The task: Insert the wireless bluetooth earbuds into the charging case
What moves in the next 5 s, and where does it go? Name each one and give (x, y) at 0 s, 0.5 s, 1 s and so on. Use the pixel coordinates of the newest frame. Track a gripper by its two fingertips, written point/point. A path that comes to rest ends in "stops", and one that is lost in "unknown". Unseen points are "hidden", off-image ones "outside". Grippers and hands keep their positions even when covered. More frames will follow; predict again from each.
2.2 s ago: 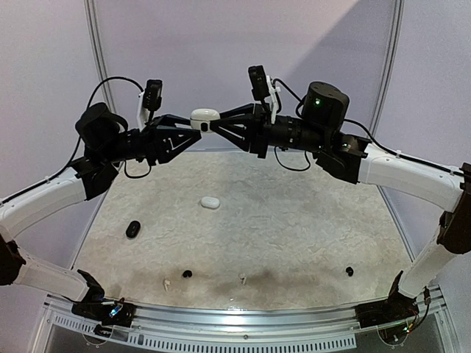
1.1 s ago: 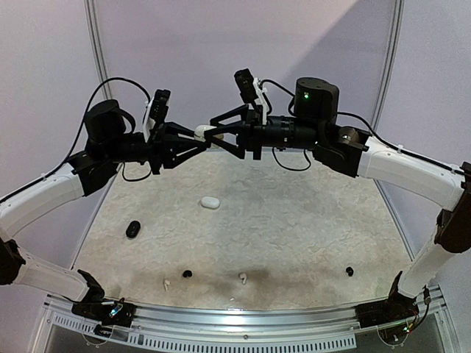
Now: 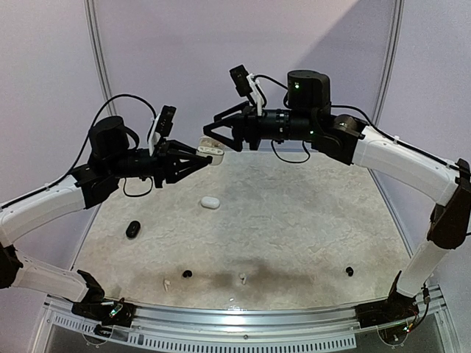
cream charging case: (211, 152) (198, 151) (181, 155) (178, 160) (178, 160) (178, 160) (177, 157) (176, 151) (175, 148) stops
cream earbud: (243, 278) (243, 278) (243, 278) (243, 279) (245, 278) (247, 279) (238, 238) (214, 165) (182, 127) (178, 139) (180, 144)
robot's left gripper: (206, 157)/(206, 161) (195, 154)/(196, 157) (177, 165)/(179, 168) (175, 167)/(177, 170) (175, 167)/(177, 170) (174, 166)/(177, 170) (174, 166)/(177, 169) (173, 157)/(174, 162) (171, 151)/(173, 157) stops
robot's right gripper: (206, 130)/(216, 119) (243, 131)/(260, 133) (239, 241)/(261, 236) (237, 274)/(252, 269) (240, 277)/(248, 274) (242, 278)/(248, 276) (241, 265)/(246, 263) (212, 132)/(217, 130) (175, 125)/(180, 120) (175, 136)/(179, 130) (180, 139)/(184, 133)

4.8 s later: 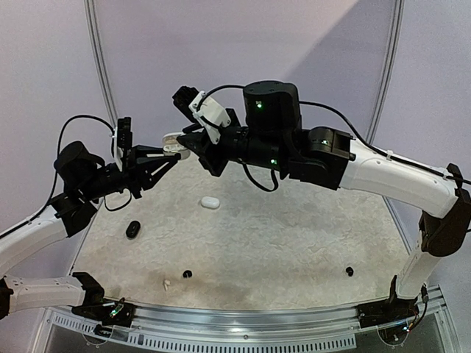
cream charging case: (177, 147) (177, 148) (177, 148) (177, 148) (177, 148) (175, 145) (153, 140) (134, 143) (131, 150) stops
cream earbud: (180, 143) (180, 144) (180, 145) (179, 147) (179, 149) hidden (140, 135) (137, 139) (133, 146) stops
robot's left gripper: (174, 152)/(175, 158) (174, 153)/(175, 158) (175, 153)/(176, 159) (175, 153)/(176, 158) (175, 153)/(176, 158) (173, 150)/(175, 154) (155, 146)/(158, 147) (126, 146)/(130, 147) (130, 159)/(134, 159) stops
robot's right gripper: (179, 139)/(183, 134) (181, 141)/(184, 135) (180, 143)/(185, 136) (180, 145)/(185, 138) (178, 146)/(187, 134) (172, 146)/(183, 132) (191, 114)/(209, 108) (160, 235)/(179, 223) (150, 286)/(161, 269) (160, 284)/(168, 271) (167, 286)/(173, 274)

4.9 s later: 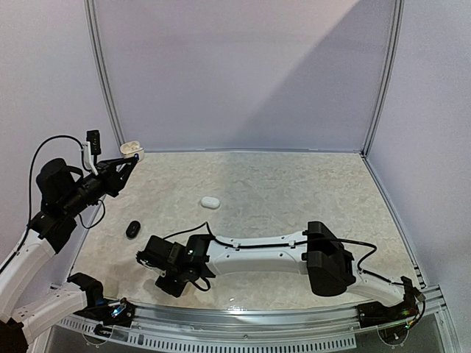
cream charging case: (132, 152) (133, 152) (133, 152) (133, 152) (135, 154) (144, 159) (153, 164) (160, 168) stops
cream earbud: (135, 149) (136, 149) (136, 149) (136, 149) (138, 150) (147, 156) (156, 161) (164, 165) stops
robot's left gripper: (131, 159)/(135, 160) (132, 159)/(135, 160) (132, 159)/(136, 160) (132, 159)/(136, 160) (132, 160)/(136, 160) (143, 166)/(146, 168) (157, 174)/(159, 177) stops
robot's right gripper: (166, 287)/(173, 275) (166, 287)/(171, 276) (165, 287)/(169, 279) (164, 283)/(167, 279) (172, 245)/(176, 242) (254, 241)/(258, 240) (264, 255)/(271, 256) (265, 248)/(281, 250) (259, 240)/(275, 239) (263, 253)/(274, 253) (267, 256)/(273, 256)

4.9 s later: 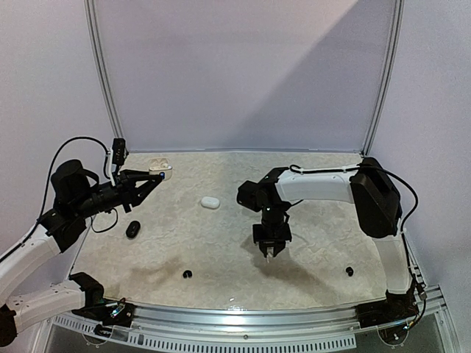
cream charging case: (160, 168) (161, 169) (162, 158) (163, 154) (163, 154) (163, 153) (164, 153) (165, 155) (166, 156) (174, 174) (173, 179)
cream earbud: (164, 165) (165, 166) (167, 155) hidden hidden hidden hidden hidden hidden (180, 174) hidden
cream earbud: (269, 257) (269, 255) (218, 142) (152, 134) (150, 144) (155, 149) hidden hidden hidden (171, 176) hidden
robot's left gripper: (158, 176)/(160, 178) (158, 176)/(161, 179) (160, 163)/(163, 168) (162, 155)/(165, 160) (162, 154)/(165, 160) (162, 154)/(165, 159) (163, 154)/(166, 159) (165, 157)/(168, 162) (167, 160)/(169, 165) (172, 179)/(175, 187) (167, 173)/(169, 181)
robot's right gripper: (266, 256)/(273, 256) (266, 253)/(271, 252) (214, 135)/(220, 135) (149, 125)/(155, 121) (147, 136)/(153, 132) (154, 141)/(159, 138) (153, 145)/(162, 139) (156, 148)/(166, 142) (160, 145)/(170, 140) (157, 135)/(168, 128) (172, 169)/(181, 165)

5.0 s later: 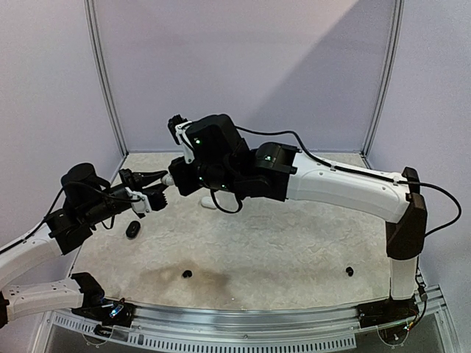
cream charging case: (173, 179) (181, 178) (190, 204) (189, 210) stops
robot's left gripper: (167, 173)/(169, 181) (176, 178)/(178, 186) (186, 207)/(190, 205) (182, 213)/(190, 204) (155, 185)/(175, 183) (125, 220)/(139, 235) (128, 228)/(138, 236) (134, 224)/(140, 230) (167, 165)/(167, 180) (187, 151)/(188, 167) (187, 150)/(189, 166)
robot's right gripper: (172, 169)/(181, 165) (222, 158)/(236, 155) (276, 164)/(294, 164) (276, 166)/(296, 165) (258, 151)/(279, 147) (240, 148)/(270, 140) (242, 155)/(271, 145) (242, 156)/(271, 145) (234, 130)/(254, 131) (190, 152)/(204, 153) (184, 158)/(195, 159)

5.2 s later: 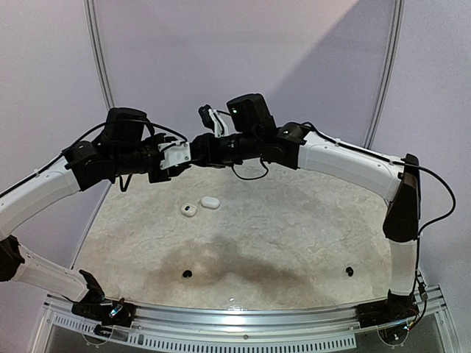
black charging case: hidden hidden (213, 134) (198, 128) (192, 132) (189, 137) (189, 140) (194, 151) (198, 158) (201, 164) (202, 165)
robot's left gripper: (188, 150)/(190, 166) (186, 139)/(192, 175) (161, 139)/(169, 168) (186, 140)/(181, 159) (182, 130)/(176, 147) (182, 138)/(177, 152) (182, 140)/(180, 148) (187, 152)/(186, 160) (189, 161)/(190, 171) (193, 169)/(193, 179) (193, 168)/(193, 176)
robot's right gripper: (183, 157)/(192, 158) (185, 161)/(191, 162) (213, 143)/(218, 141) (202, 130)/(203, 123) (201, 138)/(202, 130) (195, 141)/(196, 132) (195, 141)/(196, 132) (195, 156)/(204, 135) (197, 166)/(204, 150) (200, 161)/(207, 146) (200, 156)/(208, 142)

